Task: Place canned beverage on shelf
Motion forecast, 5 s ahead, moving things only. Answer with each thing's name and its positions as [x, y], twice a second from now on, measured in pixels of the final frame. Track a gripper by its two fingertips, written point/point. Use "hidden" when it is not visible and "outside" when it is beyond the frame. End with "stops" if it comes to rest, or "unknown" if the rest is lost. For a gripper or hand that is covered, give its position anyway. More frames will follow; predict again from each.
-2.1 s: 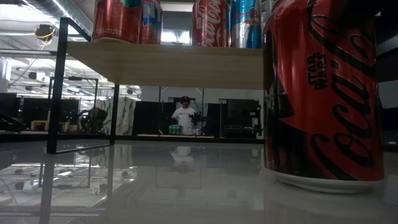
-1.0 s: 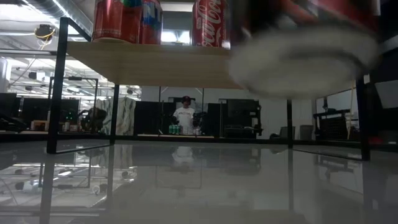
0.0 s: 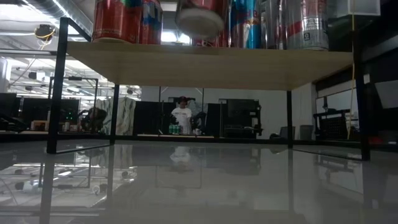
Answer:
red and black Coca-Cola can: [203, 3] [206, 12] [206, 13] [206, 14] [205, 14] [203, 14] [201, 14] [197, 13] [196, 13] [201, 14] [204, 14]
robot's right gripper: outside outside outside outside outside outside/[201, 2] outside/[199, 2] outside outside outside/[196, 1] outside/[200, 2]

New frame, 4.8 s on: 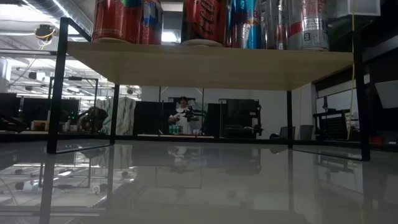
robot's right gripper: outside/[200, 2] outside/[200, 2] outside/[200, 3] outside/[201, 9] outside/[200, 7] outside/[199, 5] outside outside outside outside outside

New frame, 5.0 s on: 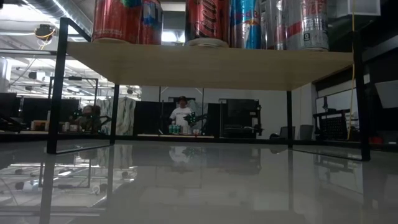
robot's left gripper: outside outside outside [89, 6]/[89, 6] [98, 11]/[98, 11] [106, 31]/[106, 31] [109, 52]/[109, 52] [108, 63]/[108, 63] stops
robot's right gripper: outside outside outside outside outside outside outside/[308, 2] outside/[307, 25] [336, 21]/[310, 45] [335, 31]/[308, 53] [325, 44]/[306, 61]

